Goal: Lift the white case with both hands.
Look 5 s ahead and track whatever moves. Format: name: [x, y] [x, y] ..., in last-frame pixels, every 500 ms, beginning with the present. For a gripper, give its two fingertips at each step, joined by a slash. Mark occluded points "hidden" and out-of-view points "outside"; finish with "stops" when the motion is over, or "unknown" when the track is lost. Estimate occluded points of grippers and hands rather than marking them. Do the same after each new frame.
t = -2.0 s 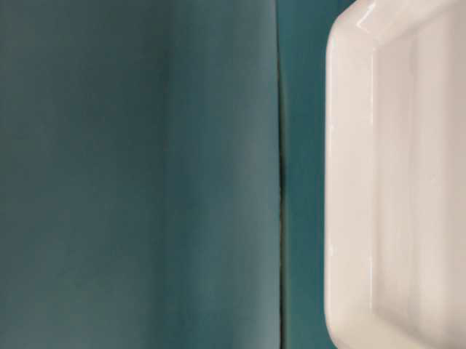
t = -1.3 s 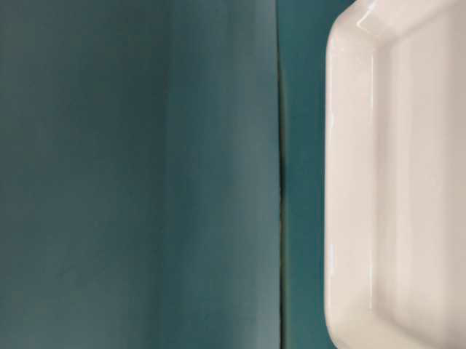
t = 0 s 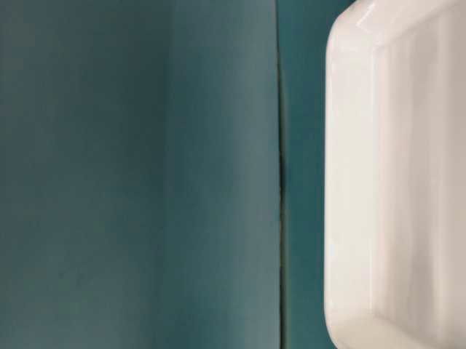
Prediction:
white rectangular case: [411, 178] [411, 178] [411, 178] [406, 177] [395, 176] [332, 165] [214, 146] [74, 133] hidden hidden hidden
right gripper: outside outside [349, 21]/[408, 7] outside [377, 1]/[383, 0] outside outside outside outside outside outside

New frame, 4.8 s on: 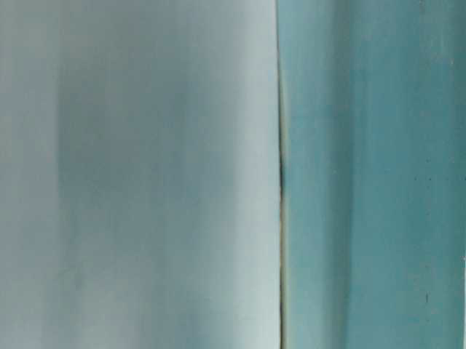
white rectangular case: hidden [7, 138] [143, 144] [305, 157] [372, 164] [400, 165] [405, 167] [411, 170] stops
left gripper: outside outside [190, 338]/[197, 348] [259, 344]/[266, 348] [277, 346]/[341, 345] [231, 343]/[374, 340] outside outside outside outside outside

